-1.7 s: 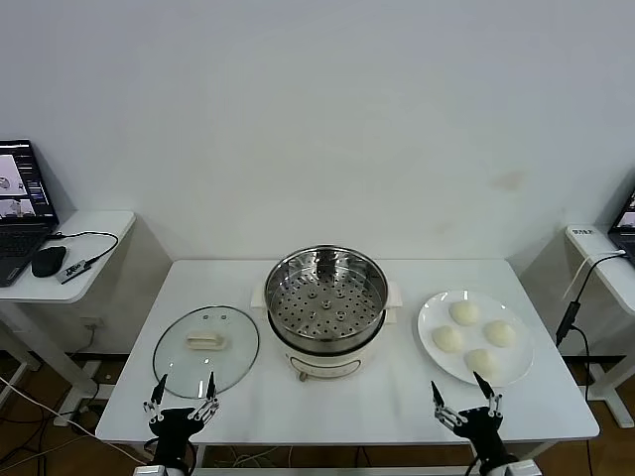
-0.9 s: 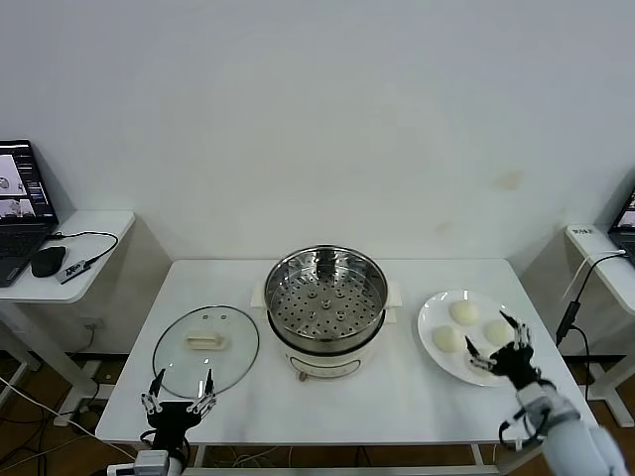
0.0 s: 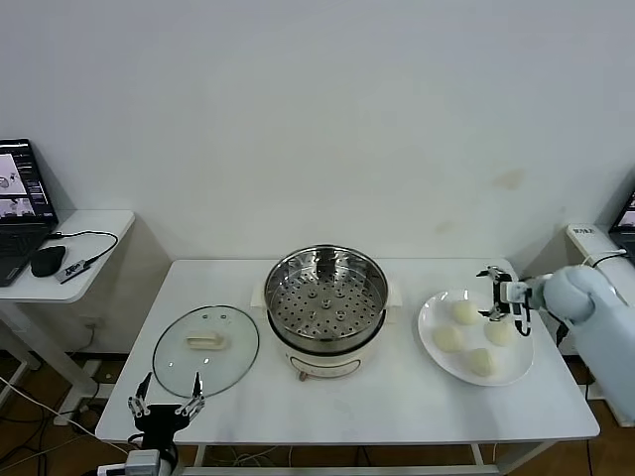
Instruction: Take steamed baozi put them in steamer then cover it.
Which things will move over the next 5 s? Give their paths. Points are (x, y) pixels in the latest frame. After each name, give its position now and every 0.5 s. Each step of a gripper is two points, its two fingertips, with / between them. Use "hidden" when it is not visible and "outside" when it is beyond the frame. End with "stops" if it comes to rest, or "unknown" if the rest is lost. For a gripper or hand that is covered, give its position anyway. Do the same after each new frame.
white baozi: (464, 312) (464, 312) (464, 312) (466, 309) (468, 303) (471, 298) (431, 272) (381, 240) (332, 257) (318, 269) (321, 271)
robot's right gripper: (475, 279)/(479, 312) (469, 293)/(478, 323) (470, 299)/(478, 328) (467, 299)/(473, 326) (466, 303)/(470, 324) (470, 283)/(475, 304) (436, 237)/(441, 261) (358, 228)/(368, 252) (317, 254)/(334, 273) (309, 265)/(330, 277) (314, 263)/(340, 276)

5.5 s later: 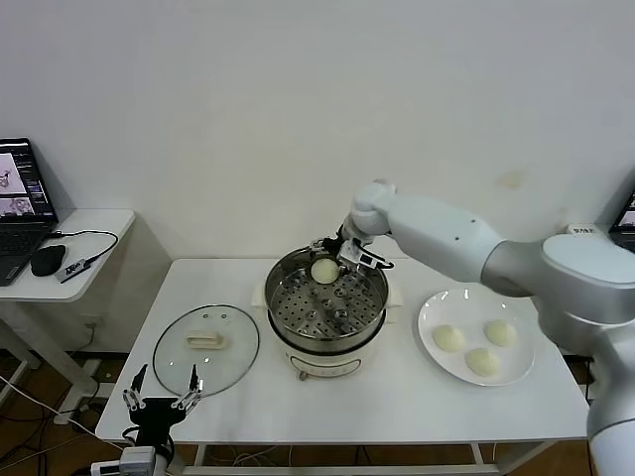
white baozi: (449, 338) (449, 338) (449, 338) (449, 338) (448, 338) (446, 337) (426, 311) (406, 284) (386, 258) (349, 270) (312, 282)
robot's left gripper: (148, 362)/(196, 362) (156, 353)/(203, 357) (154, 348)/(201, 352) (150, 354)/(196, 359) (146, 356)/(193, 360) (146, 357)/(193, 361) (144, 356)/(191, 360) (151, 351)/(198, 355) (147, 350)/(194, 353) (143, 350)/(190, 353) (141, 352)/(189, 355)
robot's right gripper: (316, 252)/(344, 272) (374, 241)/(393, 274) (445, 281)/(457, 317) (462, 313)/(472, 348) (447, 319)/(455, 352) (446, 327)/(451, 352) (452, 317)/(457, 340) (440, 268)/(444, 293) (365, 251)/(368, 277) (311, 267)/(312, 292) (298, 276)/(297, 300)

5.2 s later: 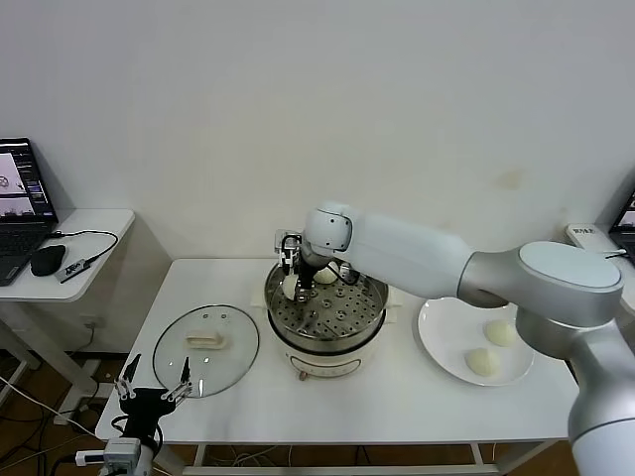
white baozi: (482, 361) (482, 361) (482, 361) (482, 361) (482, 361) (482, 361) (482, 360) (483, 358) (493, 335) (463, 271) (415, 286)
robot's left gripper: (141, 352)/(189, 355) (141, 352)/(189, 355) (148, 350)/(195, 354) (157, 353)/(203, 358) (157, 357)/(203, 362) (153, 361)/(199, 365) (150, 362)/(196, 367) (150, 363)/(196, 367) (153, 358)/(199, 363) (152, 355)/(198, 359) (144, 356)/(192, 360)
robot's right gripper: (296, 277)/(295, 302) (301, 276)/(302, 309) (338, 262)/(345, 297) (427, 285)/(437, 321) (482, 324)/(493, 360) (490, 341)/(500, 376) (478, 346)/(486, 377) (482, 348)/(487, 371) (489, 318)/(493, 341) (449, 251)/(453, 276) (360, 247)/(370, 272)

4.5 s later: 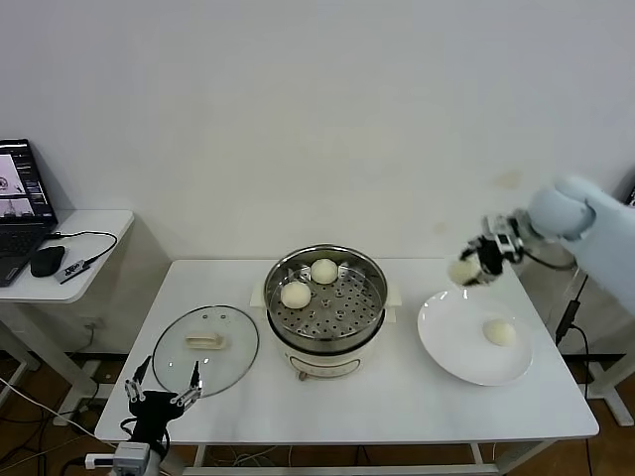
white baozi: (463, 271) (415, 286) (366, 300) (317, 315) (316, 321) stops
robot's right gripper: (449, 251)/(453, 276) (360, 247)/(370, 272) (320, 291)/(337, 311) (307, 313)/(329, 328) (302, 315)/(333, 333) (312, 277)/(342, 302) (399, 253)/(414, 289) (485, 297)/(491, 332) (519, 313)/(522, 347) (508, 316)/(509, 346) (504, 322)/(505, 344)

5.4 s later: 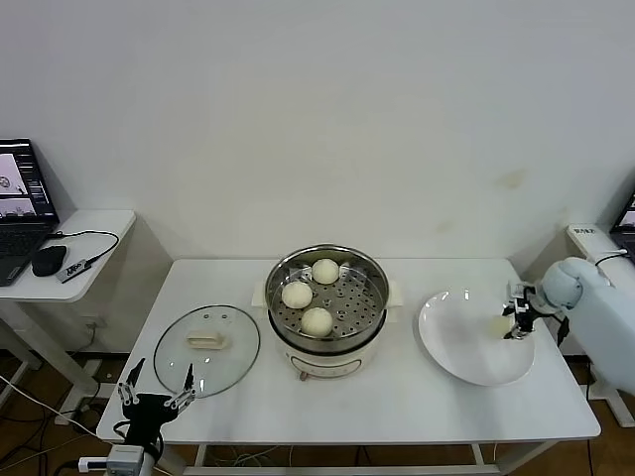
white baozi: (502, 325) (452, 305) (402, 286) (352, 266) (345, 285) (348, 291) stops
robot's left gripper: (146, 357)/(193, 362) (150, 351)/(197, 357) (150, 348)/(197, 353) (141, 349)/(189, 353) (143, 349)/(190, 353) (143, 349)/(190, 353) (144, 350)/(191, 354) (146, 348)/(193, 352) (146, 348)/(192, 353) (146, 346)/(193, 352) (147, 331)/(182, 350)
robot's right gripper: (507, 314)/(507, 335) (492, 268)/(492, 291) (415, 239)/(415, 264) (357, 258)/(354, 282) (350, 276)/(347, 299) (353, 282)/(350, 305) (357, 279)/(354, 308) (361, 266)/(355, 300) (367, 248)/(350, 281) (405, 238)/(373, 264) (489, 278)/(447, 289)

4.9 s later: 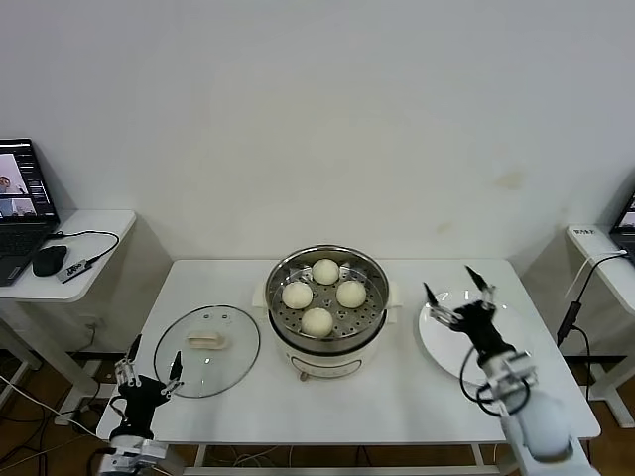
glass lid with cream handle: (206, 351) (206, 351) (206, 351) (206, 351) (206, 351) (203, 347) (186, 327) (169, 307) (204, 297) (265, 292) (298, 288)
robot's left gripper: (142, 334)/(182, 350) (171, 327)/(187, 350) (192, 318)/(201, 342) (201, 311)/(208, 334) (201, 303)/(206, 324) (203, 315)/(205, 322) (188, 310)/(189, 312) (152, 274)/(153, 277) (193, 258)/(195, 261) (262, 249)/(263, 251) (299, 245)/(300, 248)
robot's right gripper: (471, 268)/(431, 282) (550, 310)/(501, 312) (587, 335)/(533, 332) (588, 345)/(534, 342) (572, 352)/(521, 349) (564, 353)/(513, 351) (554, 349)/(504, 349) (536, 351)/(489, 353) (522, 351)/(476, 355) (508, 350)/(462, 356) (496, 353)/(452, 361)

